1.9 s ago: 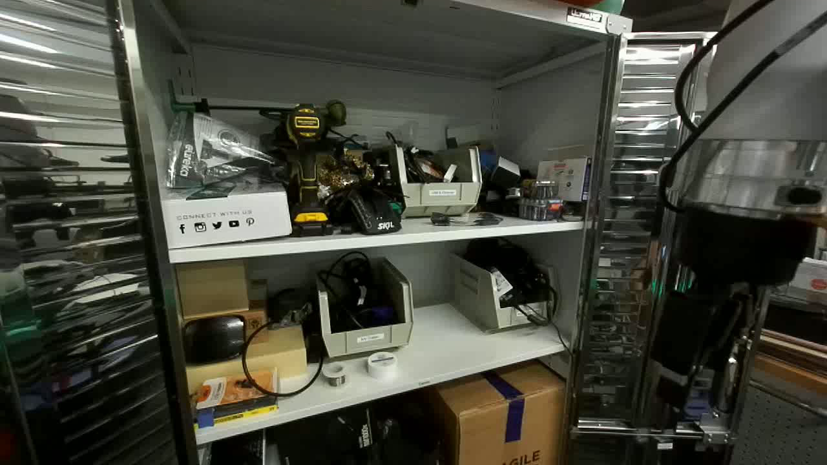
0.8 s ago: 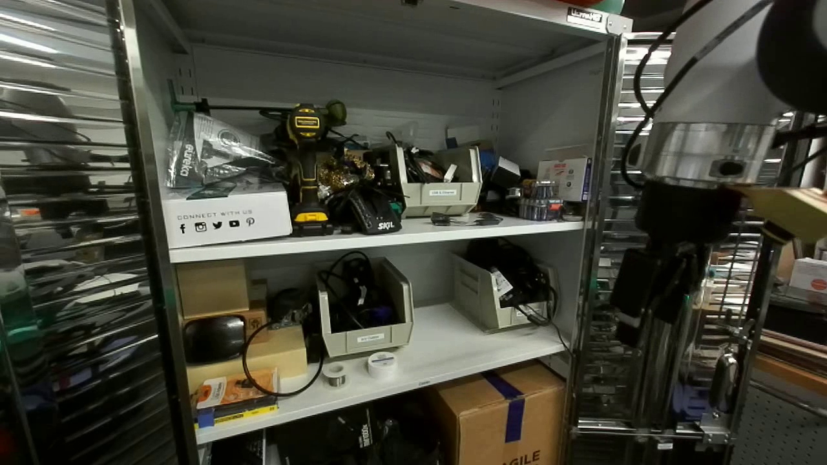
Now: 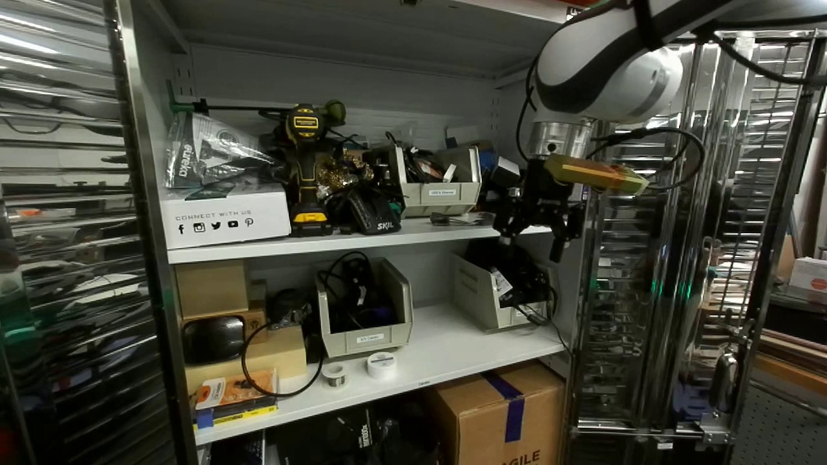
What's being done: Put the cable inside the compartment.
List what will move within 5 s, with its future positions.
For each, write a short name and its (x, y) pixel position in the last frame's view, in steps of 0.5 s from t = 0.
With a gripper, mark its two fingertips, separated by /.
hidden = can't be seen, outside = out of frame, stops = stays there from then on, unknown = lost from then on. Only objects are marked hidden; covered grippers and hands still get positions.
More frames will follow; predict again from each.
coiled grey cable: (467, 220) (467, 220) (467, 220) (467, 220) (468, 220) (470, 220) (464, 227) (454, 238) (474, 254) (482, 235) (477, 212)
gripper: (553, 262)/(509, 260) (529, 221)/(483, 211) (517, 224)/(479, 212) (507, 221)/(475, 208) (509, 230)/(478, 220) (504, 232)/(482, 226) (504, 230)/(491, 227) (488, 231)/(474, 229) (493, 234)/(477, 232) (502, 215)/(486, 210) (502, 189)/(486, 183)

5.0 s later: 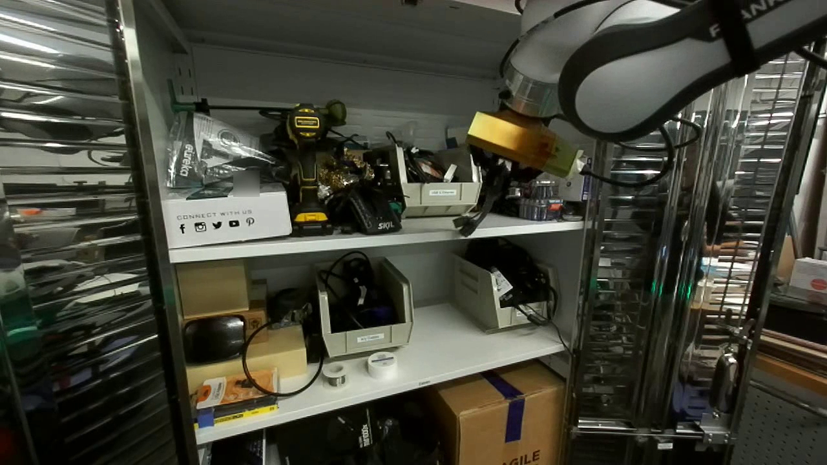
coiled grey cable: (477, 212) (452, 184) (433, 170) (428, 173) (428, 171) (429, 169) (430, 169) (437, 171) (441, 171) stops
gripper: (502, 189)/(486, 183) (491, 141)/(477, 134) (467, 121)/(456, 113) (457, 142)/(447, 135) (449, 156)/(430, 137) (438, 147)/(418, 120) (424, 166)/(405, 140) (430, 173)/(406, 148) (454, 170)/(424, 146) (476, 158)/(446, 130) (493, 210)/(453, 183)

